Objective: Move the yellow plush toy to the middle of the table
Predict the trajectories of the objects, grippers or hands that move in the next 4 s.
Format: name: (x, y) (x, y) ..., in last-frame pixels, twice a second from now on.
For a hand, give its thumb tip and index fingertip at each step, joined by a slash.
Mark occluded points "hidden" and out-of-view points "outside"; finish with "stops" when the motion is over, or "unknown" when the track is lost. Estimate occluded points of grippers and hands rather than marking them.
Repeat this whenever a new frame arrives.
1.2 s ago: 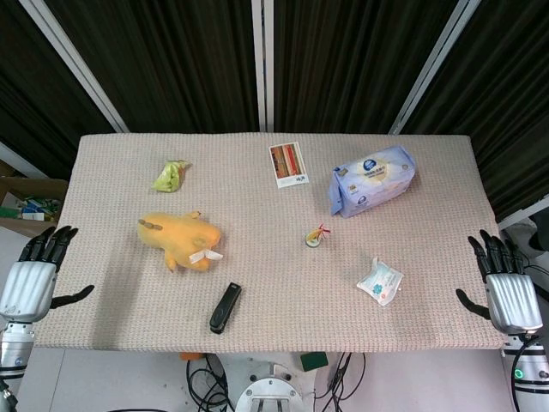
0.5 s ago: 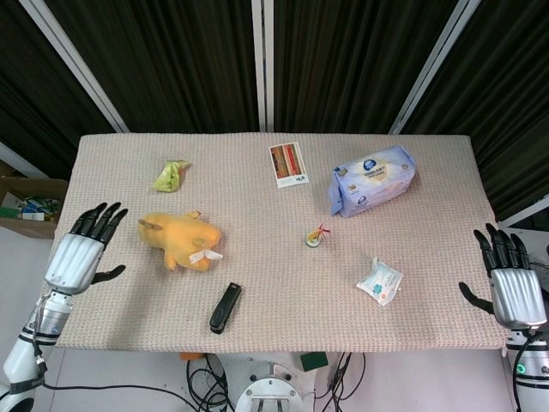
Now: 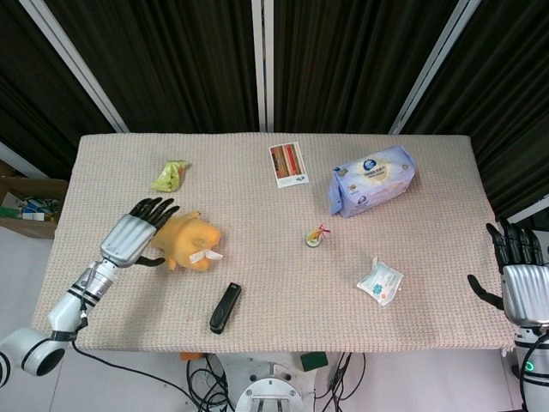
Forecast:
yellow plush toy: (180, 240) (179, 247) (181, 243) (214, 211) (262, 188) (274, 188) (276, 192) (279, 197) (280, 197)
left robot hand: (164, 260)/(179, 207) (169, 263)/(194, 219) (173, 256)/(192, 223) (206, 227)/(223, 188) (254, 204)/(270, 164) (267, 204)/(283, 161) (268, 210)/(288, 158) (258, 209)/(282, 158) (180, 214)/(192, 158)
right robot hand: (468, 276)/(487, 224) (463, 274)/(480, 223) (464, 274)/(480, 224) (462, 272)/(476, 222) (460, 270)/(473, 221) (464, 270)/(478, 220) (464, 269)/(479, 219) (465, 269)/(480, 219) (467, 275)/(479, 226)

